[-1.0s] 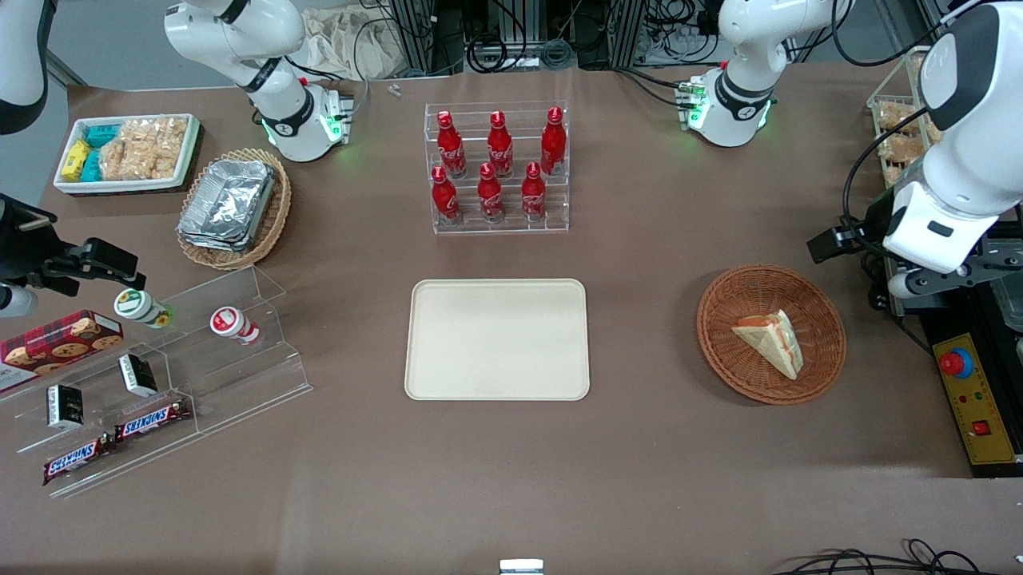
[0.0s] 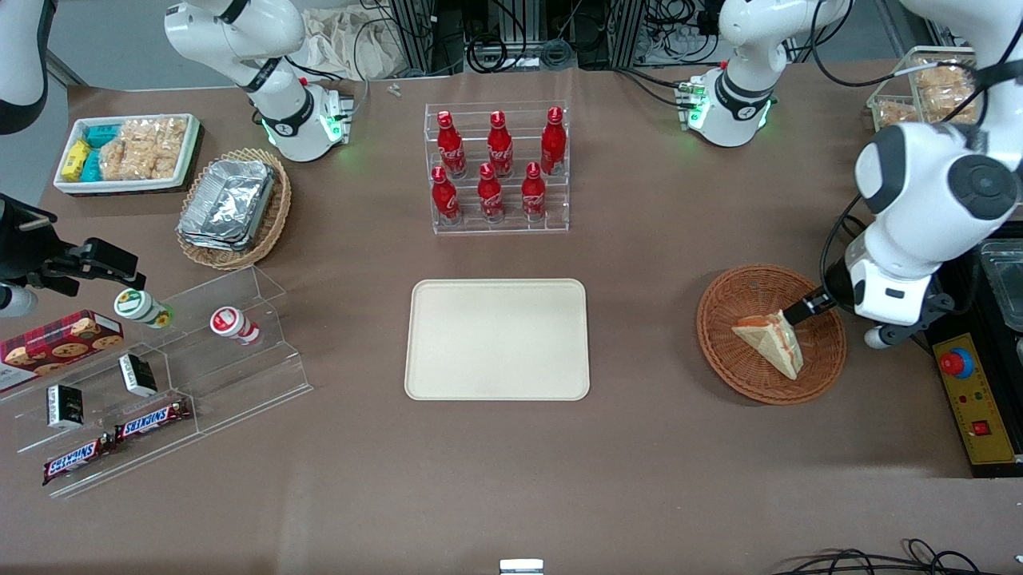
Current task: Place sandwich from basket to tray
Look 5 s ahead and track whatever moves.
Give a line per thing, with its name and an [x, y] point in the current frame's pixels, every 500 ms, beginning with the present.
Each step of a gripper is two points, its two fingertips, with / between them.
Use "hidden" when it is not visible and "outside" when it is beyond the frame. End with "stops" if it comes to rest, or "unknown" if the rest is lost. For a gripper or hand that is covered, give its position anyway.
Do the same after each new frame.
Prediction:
triangular sandwich: [772, 340] [772, 340] [772, 340] [772, 340] [776, 339] [785, 336] [771, 317] [663, 319] [576, 324] [566, 337] [563, 342]
gripper: [794, 326]/[834, 302] [778, 339]/[807, 311] [776, 339]/[802, 310] [770, 343]/[794, 314] [770, 343]/[782, 329] [783, 340]/[791, 331] [779, 298]/[789, 293] [638, 266]/[649, 264] [562, 313]/[571, 312] [559, 334]/[569, 333] [551, 338]/[567, 337]

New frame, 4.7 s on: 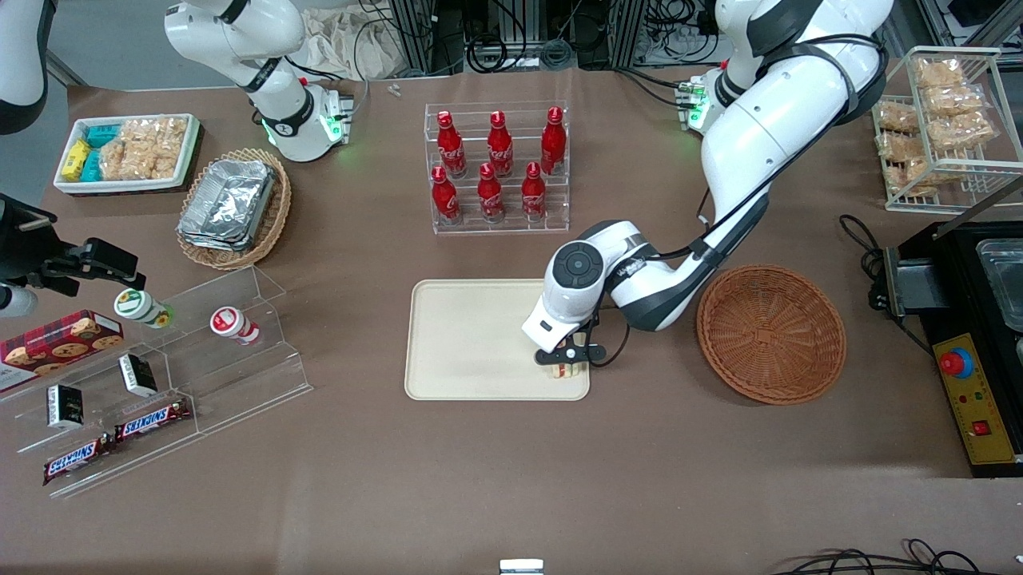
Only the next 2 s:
gripper: [556, 336]/[565, 336] [546, 341]/[573, 338] [575, 338]/[623, 328] [664, 310]/[717, 300] [782, 294]/[841, 286]

